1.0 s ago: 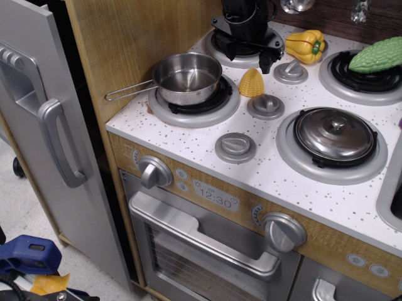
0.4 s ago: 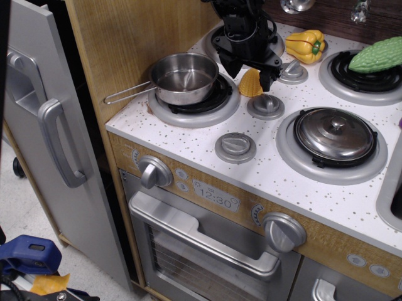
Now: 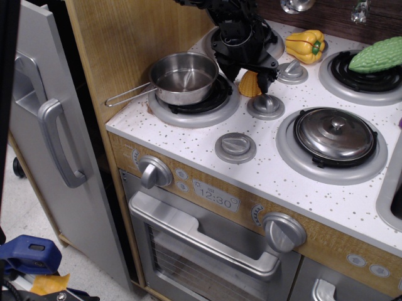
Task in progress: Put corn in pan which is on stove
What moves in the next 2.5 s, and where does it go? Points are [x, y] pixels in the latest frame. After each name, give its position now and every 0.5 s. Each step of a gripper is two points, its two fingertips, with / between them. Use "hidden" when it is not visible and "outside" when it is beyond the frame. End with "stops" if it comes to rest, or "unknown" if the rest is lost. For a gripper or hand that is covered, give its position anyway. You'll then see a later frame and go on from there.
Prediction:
yellow toy corn: [251, 83] [249, 81] [242, 63] [221, 54] [195, 63] [175, 71]
black robot gripper: [232, 82]/[264, 94] [237, 82]/[263, 92] [231, 65]/[253, 74] [211, 48]/[237, 60] [188, 45]/[217, 59] [170, 43]/[201, 58]

